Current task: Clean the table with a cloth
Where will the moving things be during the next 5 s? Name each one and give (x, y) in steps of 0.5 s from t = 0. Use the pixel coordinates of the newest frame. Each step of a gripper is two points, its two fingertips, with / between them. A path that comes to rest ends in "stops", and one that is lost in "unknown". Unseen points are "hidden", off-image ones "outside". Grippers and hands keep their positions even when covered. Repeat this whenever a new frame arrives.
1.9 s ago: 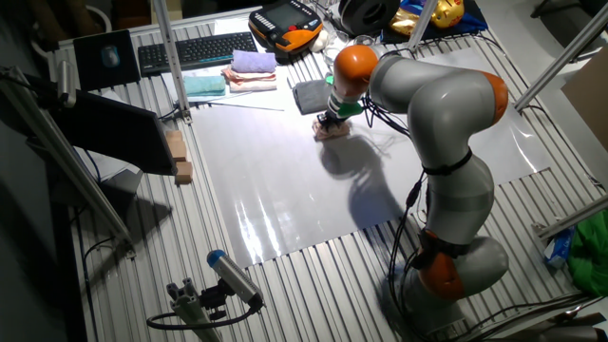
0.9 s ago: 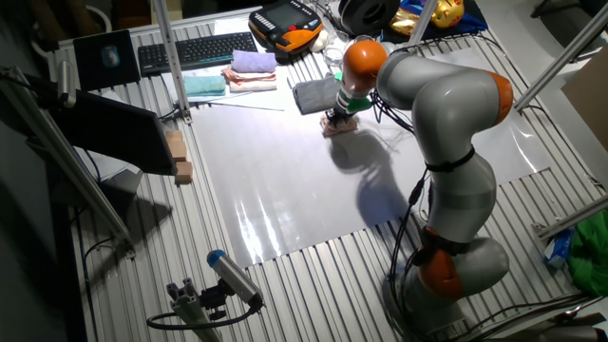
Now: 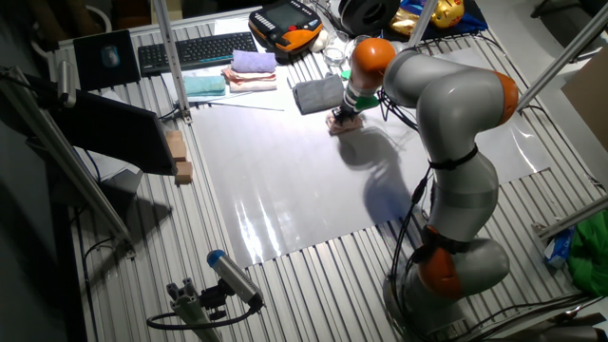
peach cloth: (345, 123) (351, 122) (353, 120) (351, 120) (345, 122) (340, 124) (337, 125) (333, 127) (330, 128) (327, 130) (322, 132)
gripper: (340, 121)/(345, 120) (346, 120)/(350, 118) (349, 119)/(353, 117) (345, 119)/(349, 118) (340, 120)/(344, 119) (334, 123)/(338, 122) (331, 123)/(335, 122) (328, 125)/(332, 124) (325, 126)/(329, 125) (321, 128)/(326, 127) (317, 129)/(321, 129)

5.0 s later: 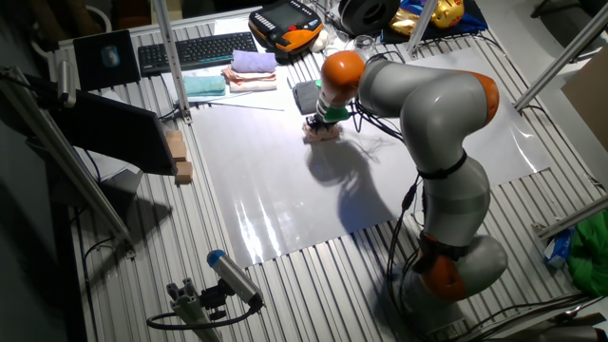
peach cloth: (322, 132) (319, 133) (317, 134) (314, 135) (311, 136) (307, 138) (311, 139) (318, 139) (323, 140) (328, 139) (334, 138)
gripper: (316, 130)/(321, 129) (313, 131)/(317, 130) (311, 132)/(316, 131) (309, 133)/(313, 132) (305, 134)/(309, 133) (302, 136)/(307, 135) (307, 137)/(312, 137) (313, 138)/(318, 137) (319, 137)/(324, 136) (324, 138)/(329, 137) (330, 137)/(334, 136)

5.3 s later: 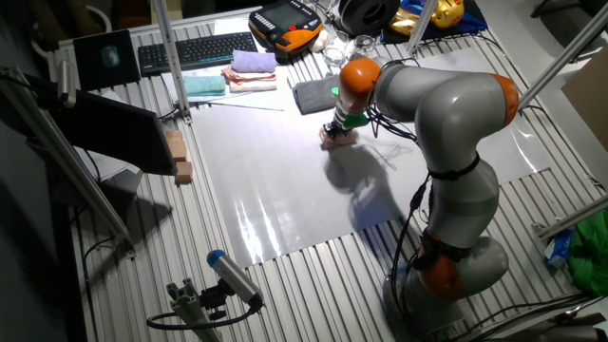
peach cloth: (338, 138) (343, 136) (346, 132) (346, 129) (346, 126) (345, 123) (341, 123) (337, 124) (335, 125) (340, 124) (346, 123)
gripper: (332, 136)/(337, 135) (337, 134)/(342, 132) (340, 130)/(345, 129) (341, 127)/(345, 126) (341, 124)/(345, 123) (340, 122)/(344, 121) (335, 120)/(340, 119) (331, 120)/(335, 120) (327, 124)/(331, 123) (333, 123)/(338, 122) (341, 120)/(346, 119)

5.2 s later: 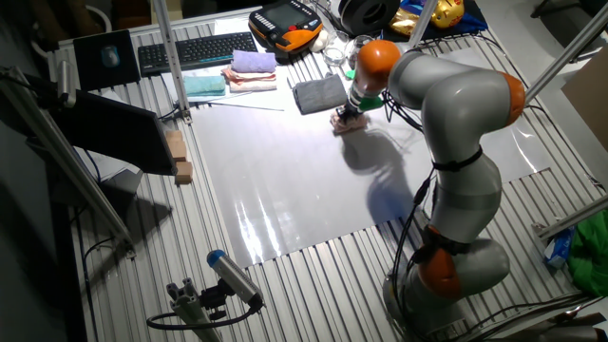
peach cloth: (349, 123) (356, 124) (363, 125) (367, 125) (365, 120) (363, 118) (364, 122) (364, 125) (360, 130) (357, 135) (352, 134)
gripper: (344, 120)/(348, 119) (353, 120)/(357, 119) (361, 123)/(366, 122) (362, 124)/(366, 123) (360, 120)/(364, 119) (356, 115)/(360, 114) (358, 118)/(362, 117) (359, 125)/(364, 124) (355, 129)/(360, 128) (352, 132)/(356, 131) (347, 132)/(351, 131)

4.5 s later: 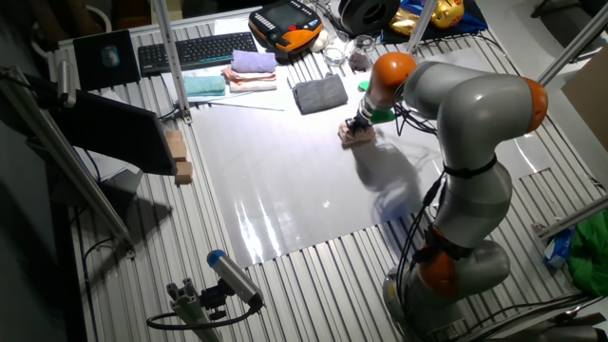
peach cloth: (357, 135) (352, 134) (346, 129) (340, 126) (335, 126) (330, 126) (332, 124) (336, 122) (341, 120) (349, 117) (357, 116)
gripper: (352, 132)/(356, 131) (347, 132)/(351, 131) (339, 129)/(343, 128) (337, 122)/(342, 121) (333, 121)/(337, 120) (325, 124)/(330, 124) (328, 121)/(332, 121) (333, 119)/(337, 119) (335, 119)/(339, 118) (343, 118)/(348, 117) (354, 115)/(358, 114)

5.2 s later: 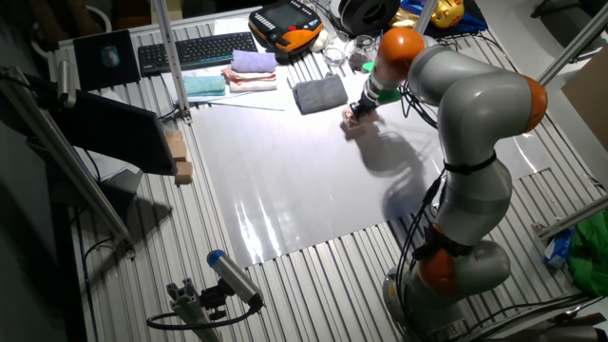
gripper: (355, 116)/(360, 115) (357, 121)/(362, 120) (360, 125)/(364, 124) (356, 125)/(368, 123) (354, 122)/(370, 119) (353, 117)/(367, 115) (353, 115)/(359, 114) (347, 114)/(347, 114) (339, 115)/(339, 115) (339, 115)/(339, 115) (343, 112)/(343, 112)

